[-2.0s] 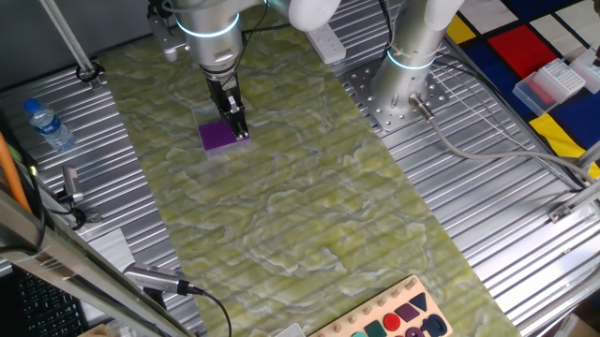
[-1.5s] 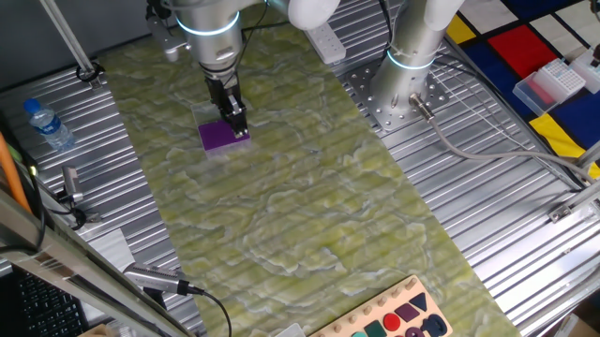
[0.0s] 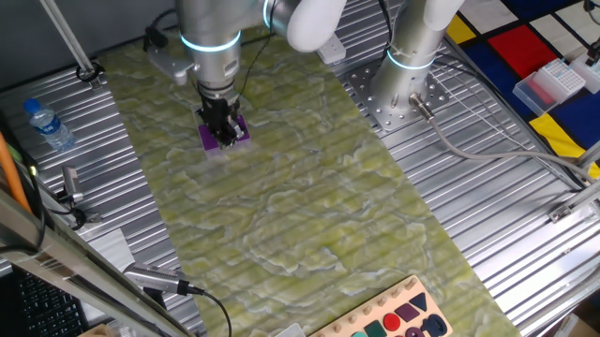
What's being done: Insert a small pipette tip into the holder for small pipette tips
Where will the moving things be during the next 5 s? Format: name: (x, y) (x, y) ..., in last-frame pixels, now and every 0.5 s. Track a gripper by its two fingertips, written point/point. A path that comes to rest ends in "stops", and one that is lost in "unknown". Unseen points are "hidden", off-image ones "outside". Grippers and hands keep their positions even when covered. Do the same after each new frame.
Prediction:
gripper: (225, 147)/(225, 147) (224, 164)/(224, 164) (222, 174)/(222, 174) (223, 178)/(223, 178) (223, 177)/(223, 177) (223, 178)/(223, 178) (223, 177)/(223, 177) (223, 182)/(223, 182) (223, 185)/(222, 184) (225, 190)/(219, 187) (223, 197)/(217, 193)

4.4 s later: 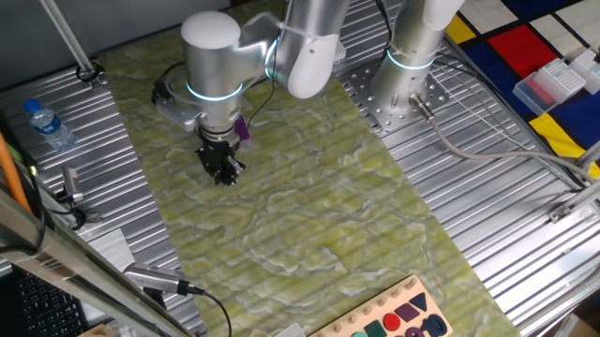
gripper: (225, 189)/(219, 185) (223, 196)/(217, 192) (222, 202)/(216, 198) (223, 203)/(217, 199) stops

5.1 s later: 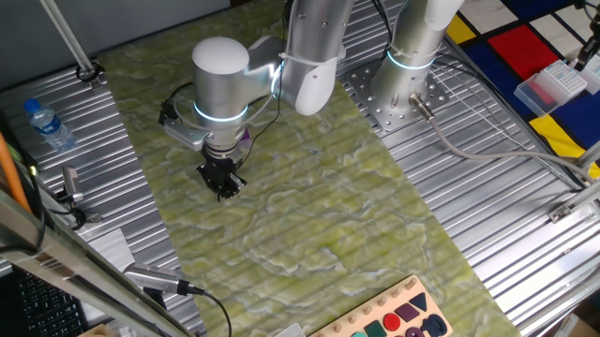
small clear pipette tip: (225, 201) (223, 198) (217, 186) (208, 167) (202, 153) (202, 130) (206, 124) (213, 121) (222, 119) (227, 117) hidden
gripper: (223, 201)/(221, 200) (222, 200)/(221, 200) (217, 192)/(216, 192) (208, 172)/(207, 171) (201, 151)/(200, 151) (201, 130)/(199, 130) (205, 123)/(204, 122) (212, 115)/(211, 115) (222, 111)/(221, 111) stops

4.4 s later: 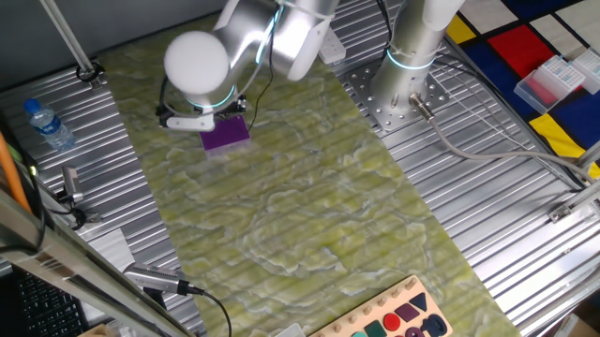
gripper: (225, 111)/(223, 111) (224, 113)/(222, 113) (223, 113)/(222, 113) (224, 112)/(223, 112) (226, 110)/(224, 110) (234, 108)/(233, 109) stops

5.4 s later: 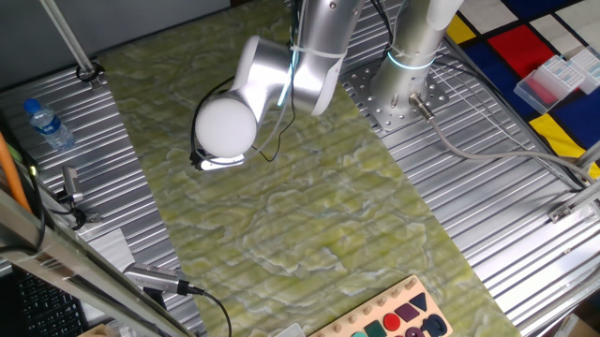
gripper: (238, 114)/(237, 114) (238, 115)/(237, 115) (239, 115)/(238, 116) (239, 117)/(238, 117) (239, 119)/(238, 119) (239, 121)/(238, 121) (239, 123)/(238, 123) (240, 127)/(239, 127) (240, 129)/(239, 129) (243, 128)/(236, 129) (244, 125)/(237, 125)

